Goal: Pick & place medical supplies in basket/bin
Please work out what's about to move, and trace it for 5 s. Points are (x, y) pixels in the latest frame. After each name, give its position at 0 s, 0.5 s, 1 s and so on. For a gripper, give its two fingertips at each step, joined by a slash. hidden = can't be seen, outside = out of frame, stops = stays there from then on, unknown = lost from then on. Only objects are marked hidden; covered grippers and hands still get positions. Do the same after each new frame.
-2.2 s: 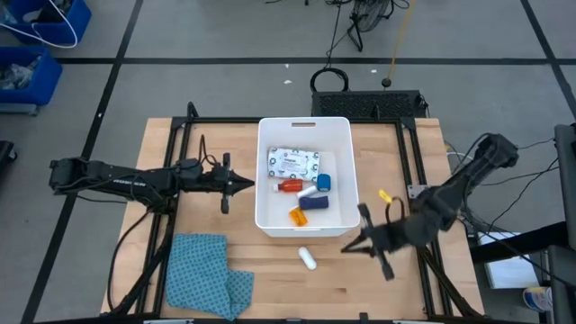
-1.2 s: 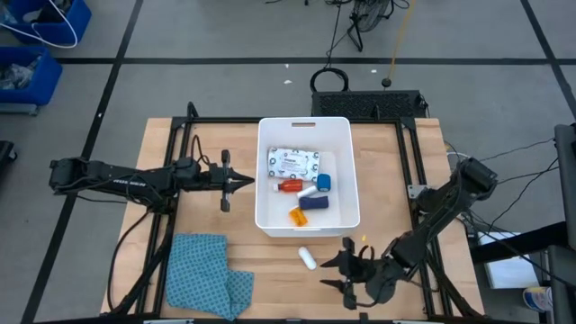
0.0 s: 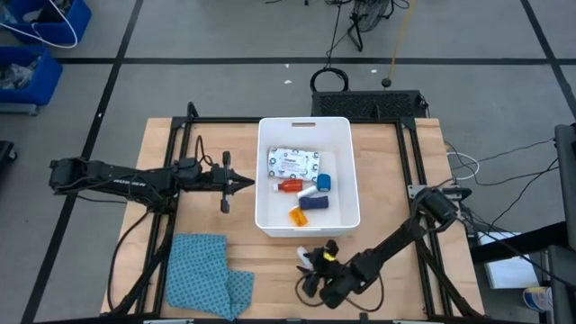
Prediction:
white gauze roll: (307, 258) (307, 261) (307, 263) (306, 269) (323, 264) (357, 212) (377, 193) (379, 190) (378, 186) (352, 172) (331, 163)
robot's left gripper: (255, 181)/(255, 183) (255, 181)/(255, 183) (255, 181)/(255, 183) (255, 181)/(255, 183) (255, 181)/(255, 183) (255, 181)/(255, 183) (254, 178)/(254, 179) (254, 177)/(254, 178) (254, 170)/(254, 171) stops
robot's right gripper: (297, 266)/(303, 255) (305, 264)/(313, 254) (309, 266)/(314, 259) (308, 273)/(309, 270) (327, 270)/(327, 267) (359, 214)/(359, 211) (376, 193)/(376, 191) (378, 191)/(378, 189) (377, 187)/(377, 184) (366, 179)/(366, 177) (327, 157)/(327, 154)

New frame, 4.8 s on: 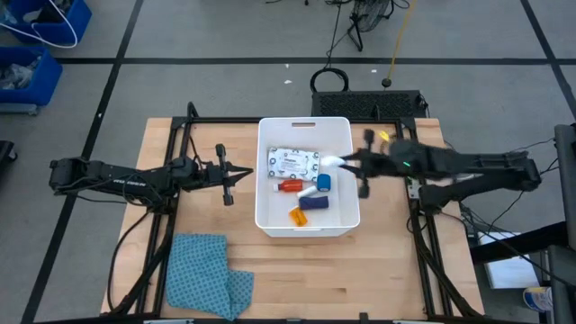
white gauze roll: (333, 162) (326, 165) (319, 169) (315, 172) stops
robot's right gripper: (338, 163)/(338, 160) (322, 148)/(322, 146) (314, 164)/(314, 162) (317, 169)/(317, 167) (323, 173)/(323, 171) (325, 174)/(325, 172) (324, 175)/(324, 171) (324, 172)/(323, 163) (327, 157)/(326, 148) (357, 136)/(357, 136) (379, 160)/(379, 160)

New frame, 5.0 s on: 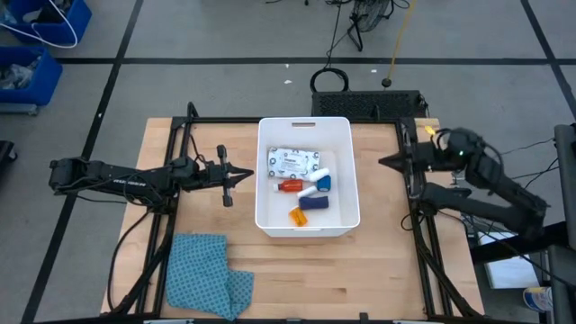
robot's left gripper: (254, 171)/(254, 173) (252, 169)/(253, 171) (233, 169)/(233, 169) (235, 170)/(235, 170) (226, 170)/(226, 170) (227, 176)/(227, 176) stops
robot's right gripper: (379, 160)/(379, 160) (381, 174)/(381, 174) (381, 176)/(381, 176) (365, 177)/(365, 177) (370, 181)/(370, 181) (365, 181)/(365, 181) stops

